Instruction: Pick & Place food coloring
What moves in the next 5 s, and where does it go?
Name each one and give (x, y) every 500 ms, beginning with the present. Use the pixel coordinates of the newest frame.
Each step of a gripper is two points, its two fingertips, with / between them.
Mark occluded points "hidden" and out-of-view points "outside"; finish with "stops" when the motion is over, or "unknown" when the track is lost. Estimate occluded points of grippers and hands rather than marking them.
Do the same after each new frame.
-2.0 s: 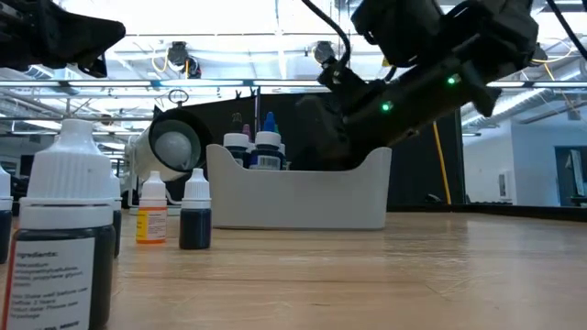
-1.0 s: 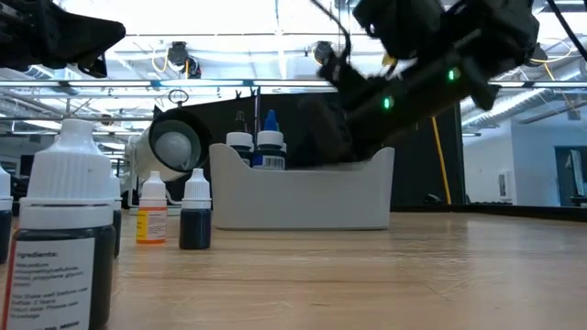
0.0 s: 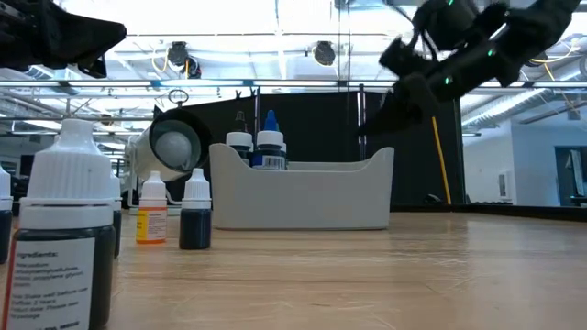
robot's left gripper: (127, 29)/(125, 27) (128, 39)/(126, 38) (134, 74)/(134, 74) (176, 99)/(175, 98) (217, 151)/(216, 151) (231, 171)/(231, 171) (228, 172)/(228, 172) (219, 119)/(218, 119) (83, 59)/(82, 58) (54, 49)/(53, 48) outside
robot's right gripper: (359, 139)/(359, 139) (355, 147)/(355, 147) (356, 177)/(356, 177) (355, 182)/(355, 182) (356, 183)/(356, 183) (361, 189)/(361, 189) (363, 191)/(363, 191) (367, 174)/(367, 174) (423, 126)/(423, 126) (440, 114)/(440, 114) (449, 130)/(449, 130)

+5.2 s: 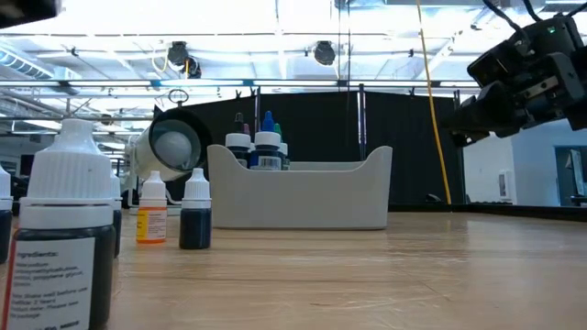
red-orange food coloring bottle: hidden hidden hidden hidden hidden hidden hidden hidden (206, 35) (328, 94) (336, 152)
robot's left gripper: outside outside outside outside outside outside outside outside (244, 7)/(239, 0) (344, 103)/(344, 103) (345, 146)/(346, 147)
robot's right gripper: (447, 125)/(447, 125) (441, 104)/(441, 104) stops

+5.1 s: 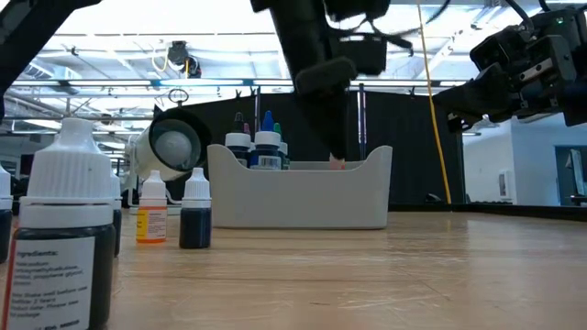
robot's left gripper: (346, 158)/(347, 159) (341, 184)/(343, 185) (343, 194)/(344, 196) (344, 199)/(346, 201) (344, 133)/(347, 134) outside (176, 34)/(175, 34) (186, 58)/(185, 58) (188, 61)/(186, 62) (190, 50)/(189, 50) (190, 51)/(189, 51)
robot's right gripper: (441, 104)/(441, 104) (440, 97)/(440, 97) (440, 97)/(440, 97) (440, 97)/(440, 97) (440, 97)/(440, 97) (443, 109)/(443, 109) (441, 106)/(441, 106) (439, 96)/(439, 96) (441, 104)/(441, 104) (443, 68)/(443, 68) (344, 70)/(344, 70)

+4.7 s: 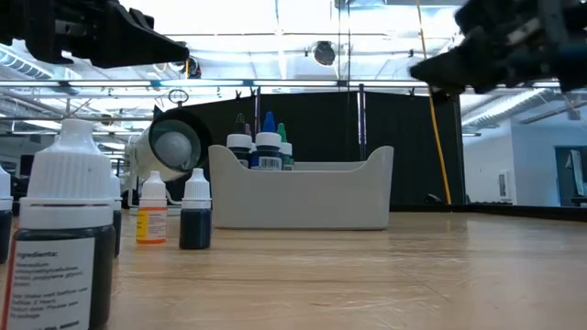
dark food coloring bottle with white cap: (195, 212) (195, 212) (195, 212) (195, 212) (195, 212) (195, 212) (192, 197) (189, 183) (186, 169) (263, 64) (300, 49)
robot's left gripper: (190, 51)/(189, 51) (190, 53)/(188, 53) (187, 68)/(184, 68) (186, 72)/(183, 72) stops
robot's right gripper: (413, 71)/(413, 71) (287, 37)/(287, 37) (184, 82)/(184, 82) (170, 64)/(168, 77) (175, 84)/(176, 98) (167, 186)/(173, 188) (181, 205)/(186, 203) (187, 210)/(189, 209) (182, 163)/(182, 164) (268, 49)/(268, 50) (304, 46)/(303, 47)

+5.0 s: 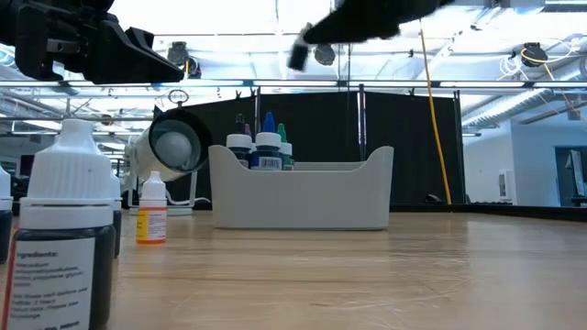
dark food coloring bottle with white cap: (300, 49) (323, 116) (317, 148) (315, 163) (313, 155) (306, 160) hidden hidden hidden hidden hidden
robot's right gripper: (304, 46)/(303, 47) (324, 119)/(325, 119) (317, 161)/(319, 161) (319, 163)/(321, 163) (310, 151)/(312, 151) (313, 152)/(315, 152) (306, 187)/(309, 187) (313, 191)/(316, 190) (312, 191)/(316, 190) (310, 182)/(314, 180) (331, 75)/(331, 77)

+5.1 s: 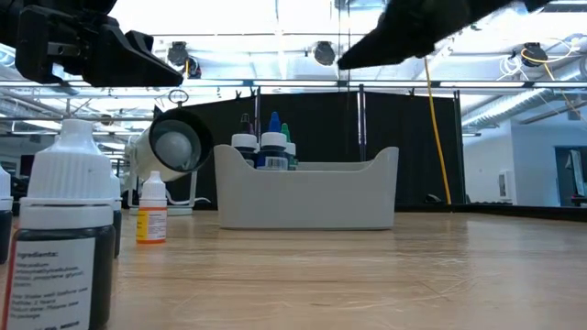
robot's left gripper: (185, 78)/(182, 78) (185, 79)/(182, 79) (185, 79)/(182, 79) (186, 81)/(184, 79) outside outside outside outside outside outside outside
robot's right gripper: (342, 68)/(342, 69) (402, 70)/(402, 70) (427, 83)/(427, 83) (434, 88)/(434, 88) (440, 86)/(440, 86) (441, 68)/(441, 68) stops

